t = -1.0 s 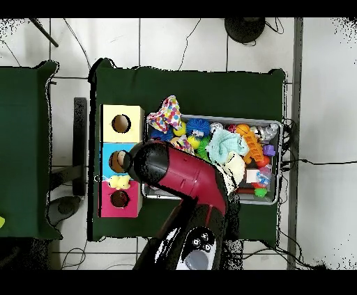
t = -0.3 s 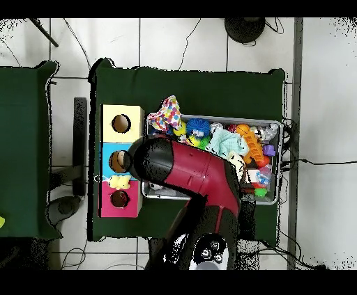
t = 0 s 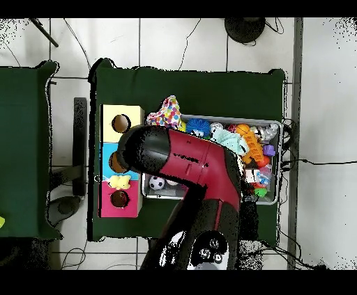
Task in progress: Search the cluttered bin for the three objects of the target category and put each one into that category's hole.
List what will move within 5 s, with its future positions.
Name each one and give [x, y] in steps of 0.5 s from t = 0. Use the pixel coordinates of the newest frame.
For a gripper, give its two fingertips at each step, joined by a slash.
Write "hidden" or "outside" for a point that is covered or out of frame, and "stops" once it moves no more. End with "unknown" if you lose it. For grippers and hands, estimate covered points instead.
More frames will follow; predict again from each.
gripper: [173, 138]/[173, 138] [161, 126]/[161, 126] [151, 121]/[151, 121] [146, 122]/[146, 122] [139, 121]/[139, 121] [127, 125]/[127, 125] [121, 129]/[121, 129] [124, 129]/[124, 129] [127, 131]/[127, 131] [133, 137]/[133, 137] [138, 145]/[138, 145]

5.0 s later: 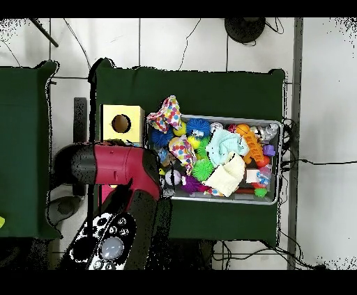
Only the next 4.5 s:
gripper: [137, 145]/[137, 145] [143, 160]/[143, 160] [136, 169]/[136, 169] [123, 171]/[123, 171] [119, 176]/[119, 176] [121, 182]/[121, 182] [120, 187]/[120, 187] [114, 190]/[114, 190] [108, 196]/[108, 196] [104, 181]/[104, 181]

